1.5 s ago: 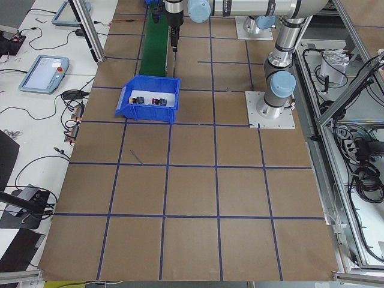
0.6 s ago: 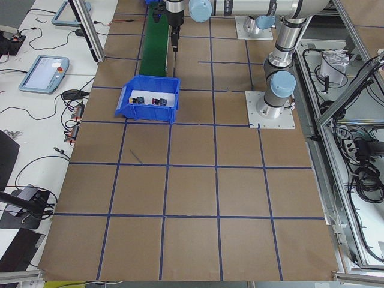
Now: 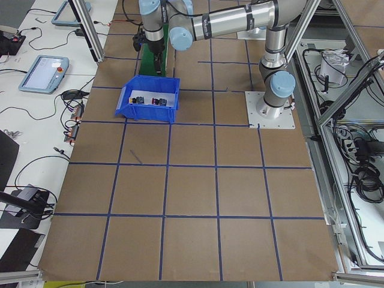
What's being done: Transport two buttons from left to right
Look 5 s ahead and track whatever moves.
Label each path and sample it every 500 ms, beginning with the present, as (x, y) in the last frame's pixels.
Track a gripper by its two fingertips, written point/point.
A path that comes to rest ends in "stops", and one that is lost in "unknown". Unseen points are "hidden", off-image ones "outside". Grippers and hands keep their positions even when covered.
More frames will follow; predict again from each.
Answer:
red push button: (160, 102) (160, 102) (160, 102) (159, 99) (154, 85) (150, 72) (150, 67) (152, 65) (154, 62) stops
robot's left gripper: (164, 68)/(165, 56) (150, 94)/(152, 82) (155, 106)/(155, 93) (160, 109)/(161, 97) (158, 102)/(159, 97) (151, 85)/(152, 80) (149, 64)/(150, 60) (154, 65)/(155, 61) (155, 66)/(156, 62) (151, 66)/(153, 57) (145, 59)/(148, 48)

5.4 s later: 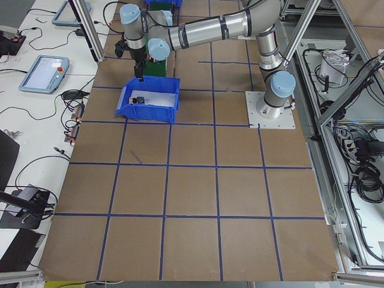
red push button: (154, 59) hidden hidden hidden hidden hidden hidden (155, 49) hidden hidden (156, 44)
yellow push button: (137, 100) (137, 100) (137, 100) (137, 100) (137, 98) (138, 86) (143, 72) (149, 60) (151, 65) stops
robot's left gripper: (142, 81)/(145, 69) (145, 101)/(147, 89) (143, 104)/(145, 92) (139, 106)/(140, 94) (139, 104)/(140, 96) (140, 92)/(141, 86) (150, 66)/(151, 61) (152, 64)/(153, 60) (153, 68)/(154, 63) (153, 70)/(154, 64) (151, 61)/(154, 51)

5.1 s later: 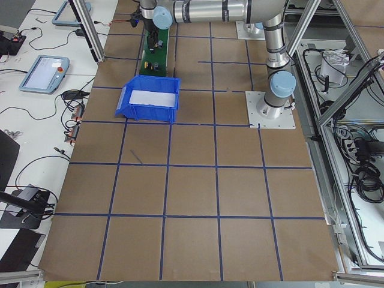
red push button: (156, 44) (156, 42) (156, 41) (157, 40) (157, 38) (157, 37) (157, 35) (157, 34) (157, 33) stops
yellow push button: (151, 65) (151, 64) (152, 62) (152, 61) (152, 59) (152, 58) (152, 56) (153, 55) (153, 53) stops
robot's left gripper: (152, 57)/(155, 47) (162, 43)/(165, 32) (175, 47)/(177, 37) (177, 48)/(179, 38) stops
robot's right gripper: outside outside outside outside outside outside outside outside (166, 12)/(167, 4) (158, 20)/(160, 12) (157, 26)/(159, 18)

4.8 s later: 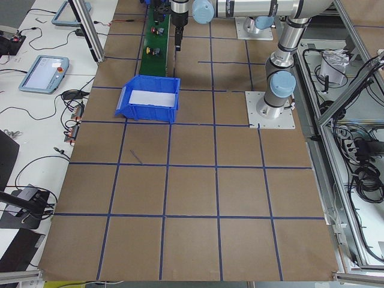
red push button: (157, 31) (158, 30) (158, 29) (157, 26) (156, 21) (155, 16) (154, 14) hidden hidden hidden hidden
yellow push button: (153, 51) (153, 50) (154, 48) (154, 47) (154, 46) (154, 44) (154, 43) (154, 42) (155, 40) stops
robot's right gripper: (157, 24)/(158, 16) (157, 29)/(159, 21) (156, 31)/(158, 23) (158, 32)/(160, 24) (163, 30)/(164, 24) (160, 25)/(161, 21) (154, 7)/(154, 3) outside outside outside outside

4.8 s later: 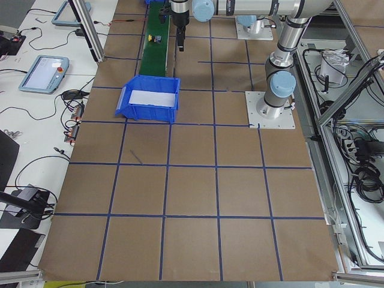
yellow push button: (155, 38) (155, 37) (155, 36) (155, 34) (155, 33) (155, 32) (156, 31) (156, 30) (155, 26) (155, 22) (154, 19)
robot's right gripper: outside outside outside outside outside outside (162, 8)/(161, 0) (160, 23)/(158, 14) (157, 33)/(157, 24) (157, 31)/(157, 26) (157, 27)/(157, 23)

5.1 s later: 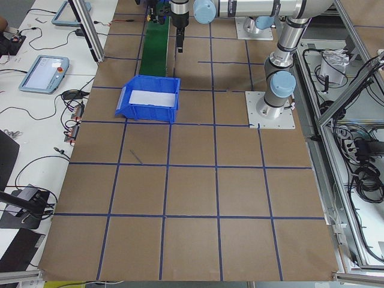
robot's right gripper: (156, 24)/(156, 20) (151, 3)/outside outside outside outside outside outside outside outside outside outside

